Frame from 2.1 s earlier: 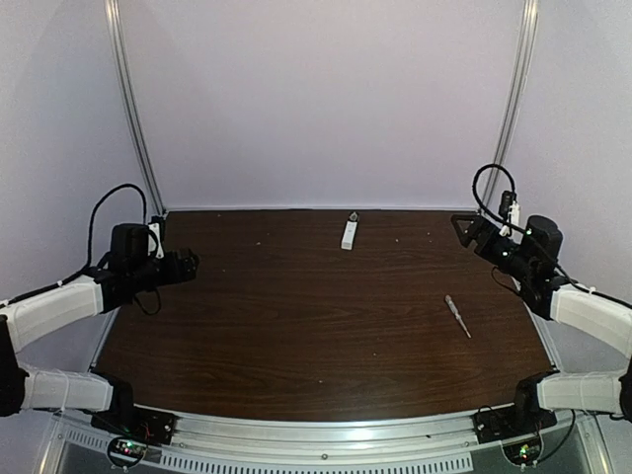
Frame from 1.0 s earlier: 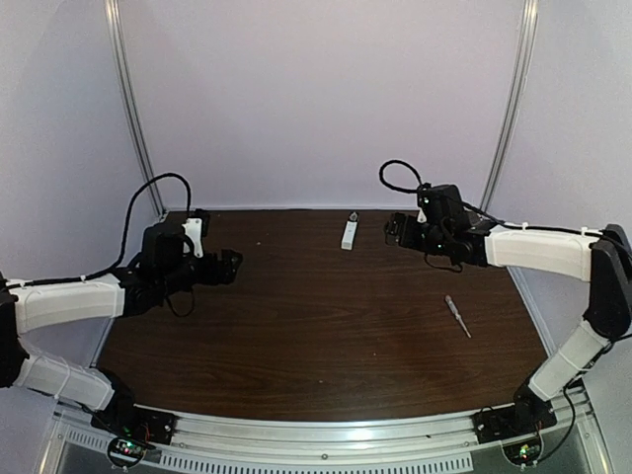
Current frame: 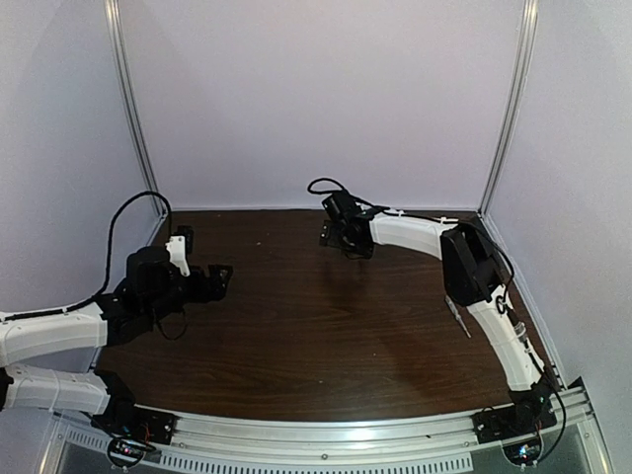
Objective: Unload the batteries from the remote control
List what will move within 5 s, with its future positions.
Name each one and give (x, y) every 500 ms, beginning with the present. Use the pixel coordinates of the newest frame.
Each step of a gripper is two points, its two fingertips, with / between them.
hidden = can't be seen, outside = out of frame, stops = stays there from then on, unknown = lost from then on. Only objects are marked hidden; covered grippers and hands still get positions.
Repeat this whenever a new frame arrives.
white remote control: hidden hidden (349, 231) (350, 235) (357, 252) (362, 283) (369, 316) (377, 330) (378, 331) (379, 333) (373, 326)
robot's right gripper: (332, 236)/(364, 244) (337, 230)/(361, 240) (343, 236)/(355, 240) (345, 239)/(354, 241) (355, 257)/(364, 258) (363, 291)/(373, 291) (369, 335)/(380, 332) (378, 356)/(403, 348) (374, 352)/(393, 345) (371, 335)/(389, 328) (374, 331)/(384, 327)

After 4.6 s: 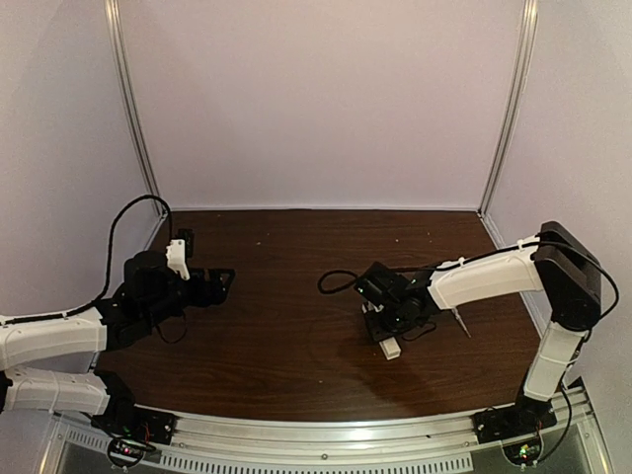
white remote control: (380, 332) (371, 324) (361, 322) (349, 329) (341, 338) (336, 348) (331, 358) (327, 364) (327, 360) (325, 352) (324, 336)
robot's left gripper: (203, 271)/(233, 272) (206, 272)/(235, 273) (214, 270)/(241, 276) (240, 273)/(257, 290) (267, 289)/(274, 316) (291, 303)/(293, 338) (305, 318)/(304, 351) (310, 327)/(308, 355) (312, 340)/(310, 354) (313, 336)/(312, 349) (311, 324)/(313, 335)
robot's right gripper: (373, 331)/(386, 326) (370, 330)/(380, 326) (351, 320)/(360, 317) (342, 329)/(348, 325) (330, 344)/(334, 339) (323, 365)/(325, 358) (321, 376)/(322, 367) (320, 371)/(322, 361) (320, 368)/(322, 356) (317, 365)/(324, 340) (313, 359)/(331, 322)

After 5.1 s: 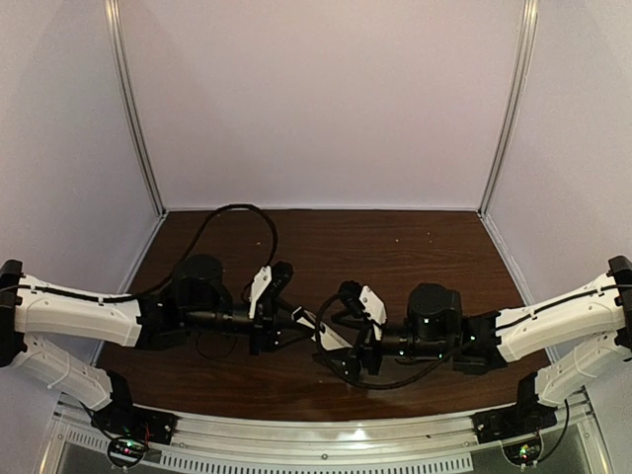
white remote control: (324, 334) (318, 323) (309, 316) (309, 320) (312, 331) (316, 340) (317, 342) (316, 342) (315, 342) (311, 345) (319, 336)
robot's left gripper: (310, 321)/(313, 332) (300, 308)/(306, 316) (284, 303)/(293, 305) (284, 310)/(292, 309) (291, 319)/(299, 318) (296, 328)/(303, 327) (296, 329)/(303, 328) (296, 328)/(303, 328) (295, 327)/(302, 326) (284, 311)/(304, 318) (270, 295)/(280, 325)
robot's right gripper: (313, 357)/(332, 320) (323, 348)/(343, 312) (337, 348)/(361, 310) (332, 374)/(356, 333) (322, 378)/(349, 338) (323, 366)/(346, 336) (320, 363)/(338, 339) (321, 361)/(330, 349) (320, 360)/(327, 351) stops

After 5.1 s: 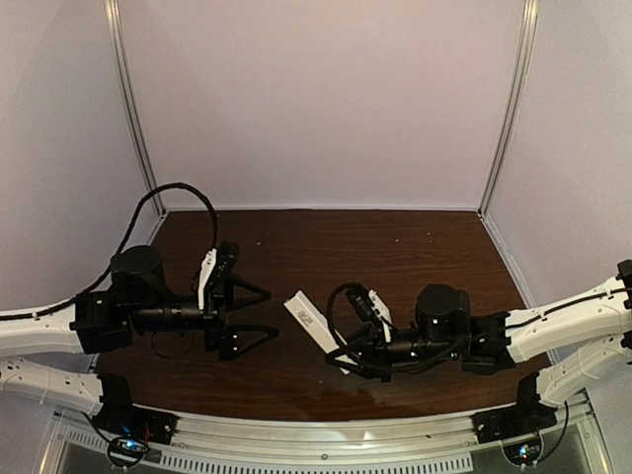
white remote control: (322, 332) (348, 320) (355, 324) (350, 344) (343, 364) (339, 370) (338, 373) (338, 373) (338, 373) (338, 369) (333, 360)
robot's left gripper: (270, 295)/(278, 332) (271, 282)/(283, 328) (298, 301)/(293, 355) (315, 319)/(299, 361) (323, 315)/(305, 355) (322, 333)/(301, 368) (325, 339)/(306, 369) (324, 340)/(308, 366) (319, 349)/(309, 364) (320, 349)/(310, 364) (318, 344)/(311, 359)
robot's right gripper: (326, 359)/(329, 352) (349, 345)/(352, 341) (358, 345)/(361, 343) (355, 366)/(356, 364) (352, 387)/(352, 384) (349, 397)/(349, 393) (349, 399)/(347, 394) (348, 399)/(347, 395) (348, 399)/(347, 395) (344, 397)/(343, 382) (347, 368)/(362, 347)

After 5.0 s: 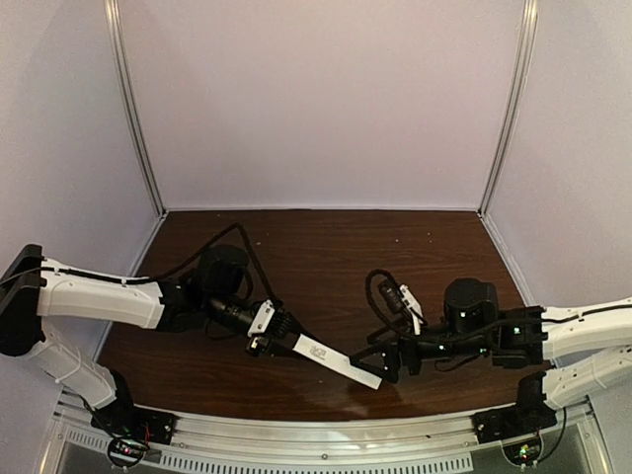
white remote control: (333, 359) (335, 325) (325, 298) (306, 293) (307, 300) (316, 311) (310, 319) (308, 326) stops
robot's left gripper: (317, 343)/(310, 359) (317, 320)/(315, 335) (307, 297)/(311, 308) (287, 292)/(293, 302) (289, 303)/(295, 312) (295, 311)/(299, 322) (289, 320)/(290, 332) stops
robot's right gripper: (351, 360)/(368, 340) (391, 306)/(418, 295) (387, 308)/(419, 298) (391, 304)/(425, 295) (390, 295)/(421, 289) (360, 299)/(385, 301) (342, 308)/(364, 314) (328, 310)/(347, 318) (328, 310)/(346, 319) (327, 319)/(344, 327) (328, 322)/(340, 327)

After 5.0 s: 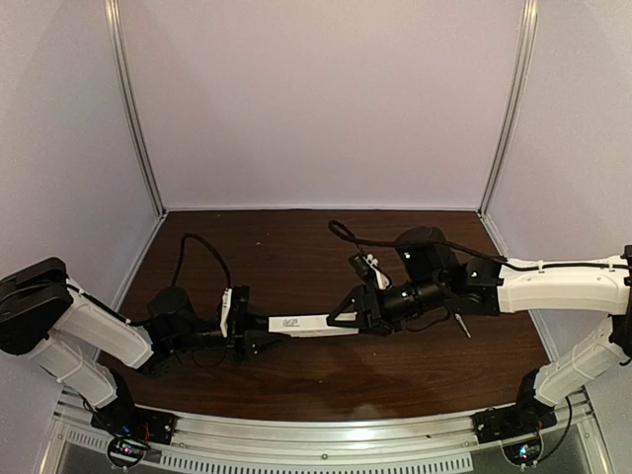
white remote control: (308, 326) (308, 325) (310, 327) (313, 330) (317, 334) (317, 337) (318, 335) stops
robot's left gripper: (288, 322)/(289, 336) (287, 328)/(288, 341) (290, 326)/(290, 339) (293, 329)/(294, 342) (297, 332)/(298, 345) (297, 335)/(297, 348) (297, 336)/(298, 349) (297, 333)/(298, 346) stops
robot's right gripper: (328, 322)/(341, 327) (330, 320)/(339, 325) (328, 325)/(351, 334) (324, 318)/(350, 327) (330, 331)/(350, 337) (333, 335)/(350, 339) (343, 342)/(360, 346) (354, 350)/(371, 353) (363, 352)/(380, 355) (375, 351)/(393, 354) (378, 346)/(395, 350)

